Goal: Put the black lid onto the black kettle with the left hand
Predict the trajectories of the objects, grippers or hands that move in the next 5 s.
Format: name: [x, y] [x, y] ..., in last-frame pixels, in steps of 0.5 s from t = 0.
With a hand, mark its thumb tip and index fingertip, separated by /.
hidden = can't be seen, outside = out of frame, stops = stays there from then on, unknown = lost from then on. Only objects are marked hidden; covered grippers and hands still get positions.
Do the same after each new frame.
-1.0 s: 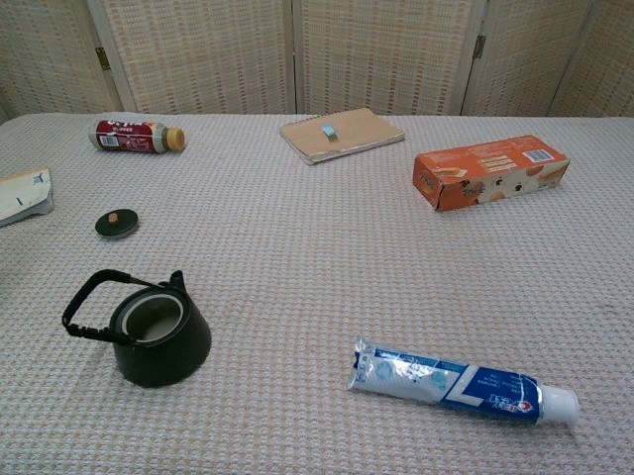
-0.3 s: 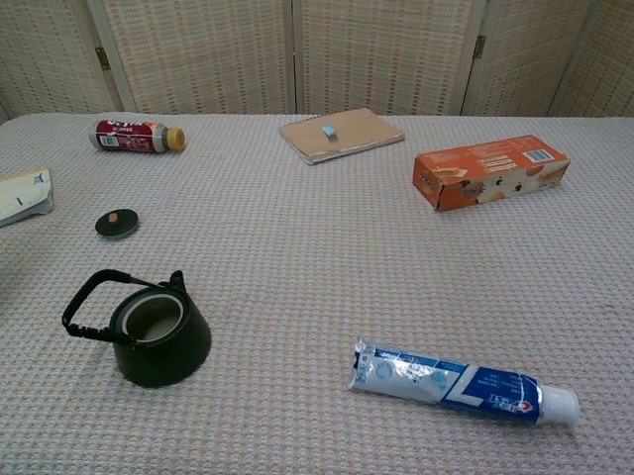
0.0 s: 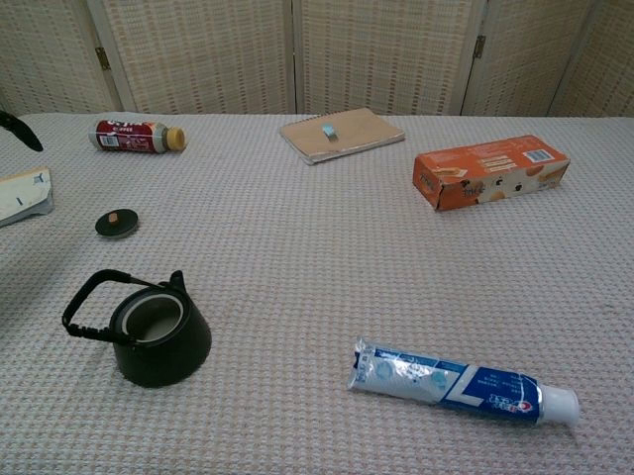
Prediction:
black lid with wooden knob: [117, 224] [117, 224] [117, 224] [117, 224] [116, 222] [119, 217] [144, 216] [160, 245] [146, 277] [144, 299] [147, 305]
left robot hand: [0, 210]/[41, 149] [74, 230]/[121, 173] [94, 239]/[136, 194] [103, 242]/[140, 206] [106, 239]/[138, 209] [111, 234]/[141, 205] [129, 236]/[174, 202] [140, 265]/[194, 233] [125, 298]/[184, 267] [122, 320]/[183, 290] [126, 324]/[192, 291]

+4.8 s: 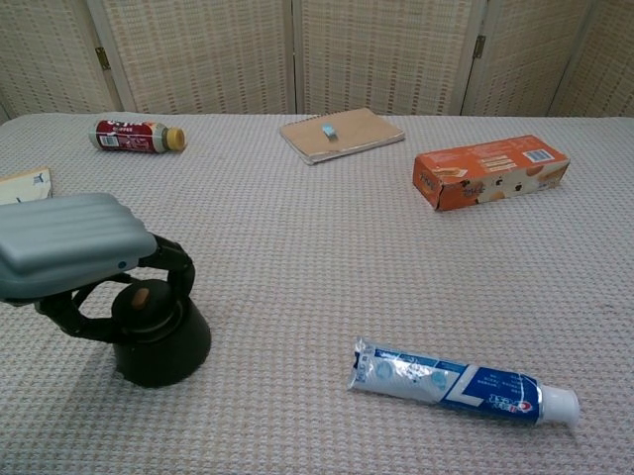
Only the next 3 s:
left robot hand: [123, 328]/[184, 297] [130, 319]/[203, 283] [124, 321]/[210, 268] [113, 350]/[206, 298] [111, 350]/[203, 298] [12, 202]/[67, 132] outside

